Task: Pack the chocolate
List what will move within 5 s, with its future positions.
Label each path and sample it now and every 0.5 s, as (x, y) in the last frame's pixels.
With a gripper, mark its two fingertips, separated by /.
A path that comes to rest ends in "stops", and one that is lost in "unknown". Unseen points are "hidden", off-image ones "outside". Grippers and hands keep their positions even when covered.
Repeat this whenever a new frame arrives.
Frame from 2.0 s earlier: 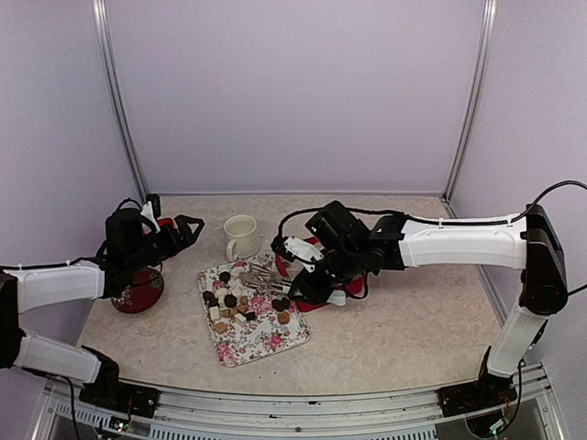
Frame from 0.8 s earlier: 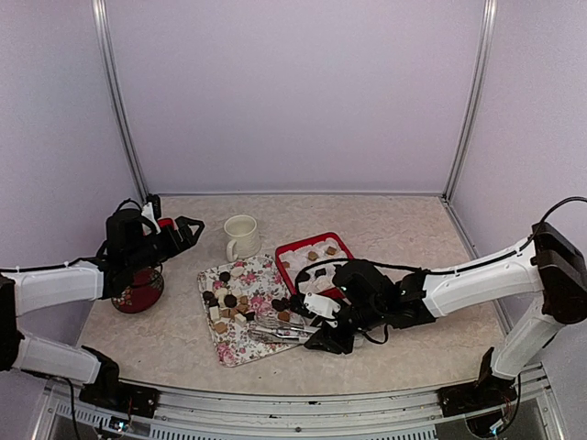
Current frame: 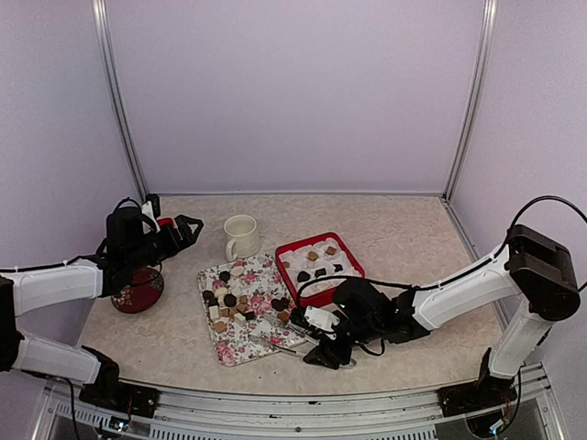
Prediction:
red square lid: (150, 244) (150, 244) (150, 244) (150, 244) (150, 244) (145, 239) (144, 186) (230, 150) (297, 199) (312, 270) (315, 303)
robot's left gripper: (179, 237)/(201, 223) (159, 224)/(185, 207) (155, 234)/(177, 223) (166, 234)/(180, 229) (172, 243)/(179, 241) (174, 241)/(174, 241) (153, 173)/(154, 172) (244, 135)/(244, 135) (281, 223)/(281, 223) (289, 303)/(289, 303) (288, 318)/(288, 318)
robot's right gripper: (305, 361)/(312, 338) (293, 341)/(307, 304) (310, 271)/(332, 243) (332, 263)/(354, 239) (336, 262)/(358, 241) (337, 263)/(359, 242) (342, 255)/(363, 236) (344, 247)/(365, 226) (386, 225)/(403, 184) (383, 276)/(380, 226) (360, 314)/(354, 292)

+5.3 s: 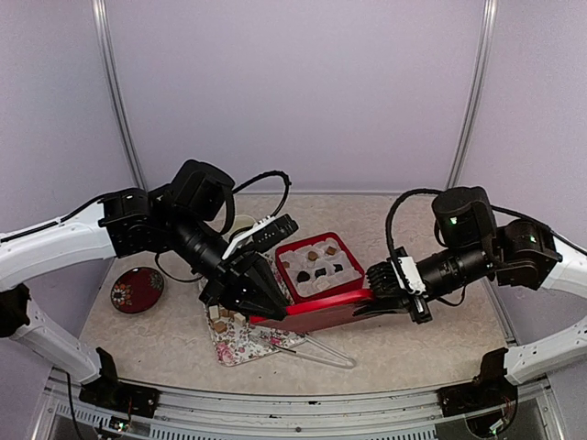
red square lid: (314, 311) (338, 238) (371, 204) (382, 210) (387, 221) (382, 226) (363, 243) (357, 242) stops
red chocolate box: (319, 270) (319, 270) (319, 270) (327, 270) (337, 270) stops
robot's left gripper: (288, 312)/(284, 317) (223, 195)/(234, 218) (259, 241)/(286, 243) (280, 267)/(301, 268) (298, 261)/(313, 265) (283, 241)/(309, 250) (292, 244)/(308, 247) (316, 247)/(319, 248) (320, 246)/(321, 246) (334, 244)/(334, 243) (333, 233)/(333, 232)
robot's right gripper: (354, 312)/(353, 306) (363, 240)/(364, 236) (392, 194)/(393, 194) (409, 198)/(410, 198) (411, 213)/(411, 213) (407, 215)/(407, 216) (386, 231)/(386, 232) (383, 228)/(382, 229) (381, 229)/(375, 234) (393, 223)/(395, 233) (397, 235)/(403, 242)

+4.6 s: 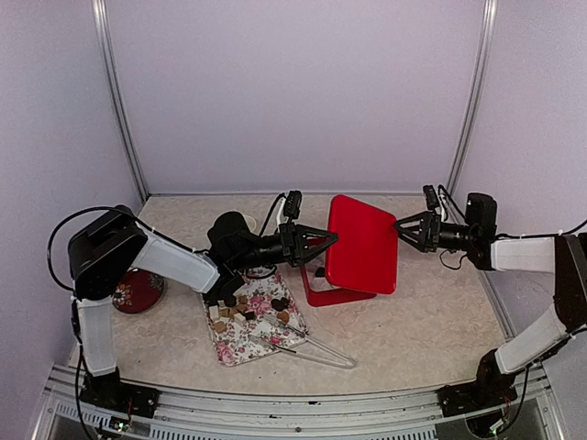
red square lid: (361, 244) (353, 246) (347, 244) (345, 247) (345, 253) (342, 250) (340, 256) (338, 261) stops
robot's left gripper: (336, 239)/(336, 238) (332, 239)/(332, 238) (322, 236)/(323, 235) (322, 238)/(322, 237) (318, 245)/(318, 243) (316, 242)/(316, 240) (308, 253)/(311, 242) (291, 242)/(306, 226) (294, 250)/(315, 242) (283, 244)/(312, 239) (290, 267)/(313, 264)
robot's right gripper: (395, 224)/(398, 233) (395, 239)/(403, 247) (384, 246)/(391, 252) (378, 245)/(385, 251) (374, 247)/(381, 253) (368, 250)/(375, 254) (365, 252)/(370, 255) (363, 252)/(368, 254) (360, 251)/(367, 253) (357, 251)/(365, 252) (353, 251)/(362, 251)

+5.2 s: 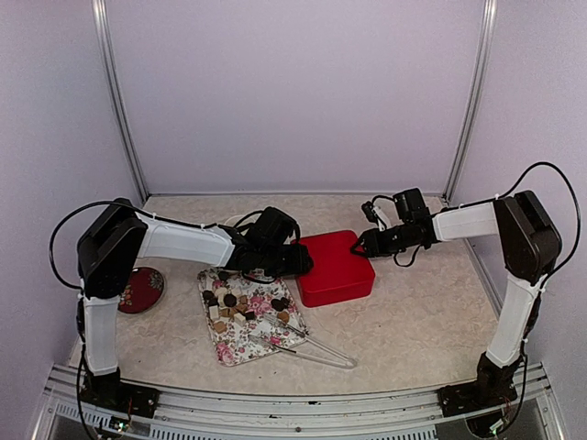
robot's left gripper: (295, 268)/(312, 265) (295, 263)/(306, 260) (284, 260)/(304, 257) (290, 222)/(306, 222) (303, 239)/(313, 241) (302, 240)/(310, 241) (295, 234)/(314, 238) (310, 250)/(329, 258) (322, 298)/(338, 307) (310, 289)/(326, 295) (287, 267)/(303, 271)
robot's right gripper: (350, 251)/(360, 250) (349, 249)/(359, 249) (346, 247)/(362, 246) (352, 228)/(361, 226) (343, 231)/(348, 230) (343, 231)/(347, 230) (350, 238)/(355, 237) (345, 207)/(356, 207) (331, 230)/(342, 230) (350, 237)/(357, 238) (372, 260)/(378, 262)

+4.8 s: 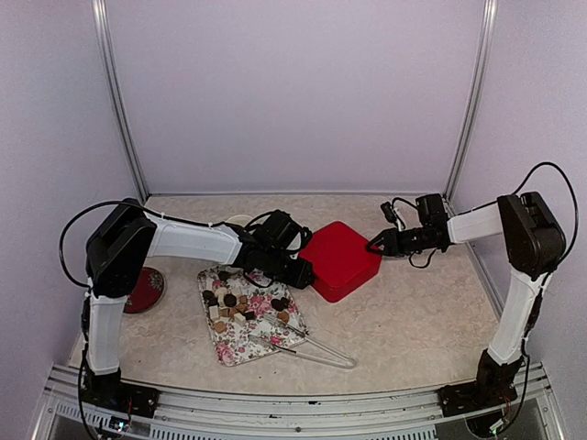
red square lid: (339, 256) (343, 263) (343, 263) (341, 267) (338, 269) (333, 279) stops
red chocolate box: (339, 264) (343, 271) (343, 271) (341, 275) (338, 278) (333, 289) stops
robot's left gripper: (296, 276)/(313, 281) (284, 254)/(302, 258) (334, 225)/(346, 230) (361, 273)/(368, 278) (334, 259)/(344, 264) (314, 258)/(332, 268) (352, 268)/(358, 274) (360, 298)/(362, 301) (335, 270)/(339, 273) (314, 235)/(318, 237) (314, 236)/(319, 238)
robot's right gripper: (366, 249)/(372, 250) (376, 269)/(381, 271) (378, 271)/(381, 272) (378, 273)/(381, 274) (374, 281)/(378, 281) (367, 307)/(372, 310) (386, 281)/(391, 284) (390, 288)/(394, 291) (372, 266)/(376, 265) (360, 302)/(361, 302) (360, 285)/(362, 283)

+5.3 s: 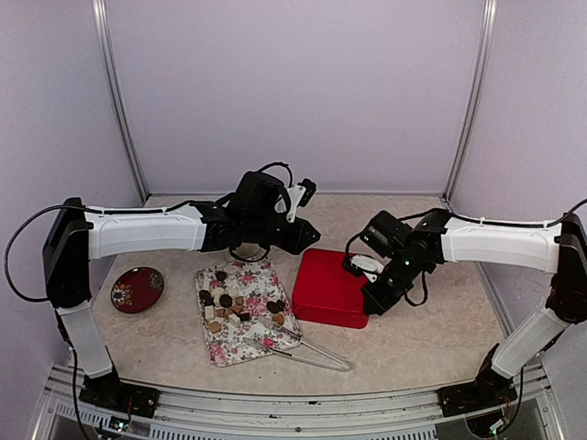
robot's left gripper: (314, 236)/(319, 237) (313, 235)/(318, 237) (312, 236)/(317, 238) (311, 237)/(316, 238) (312, 242)/(318, 244) (294, 267)/(308, 273) (294, 265)/(307, 271) (278, 268)/(298, 277) (285, 273)/(304, 282) (290, 280)/(308, 288) (291, 269)/(313, 277)
robot's right gripper: (365, 313)/(366, 312) (360, 306)/(362, 305) (368, 323)/(369, 322) (355, 296)/(357, 295) (362, 302)/(364, 301) (377, 268)/(385, 266) (366, 256)/(370, 255) (363, 254)/(379, 251) (359, 315)/(379, 308) (361, 318)/(380, 314) (366, 305)/(388, 301)

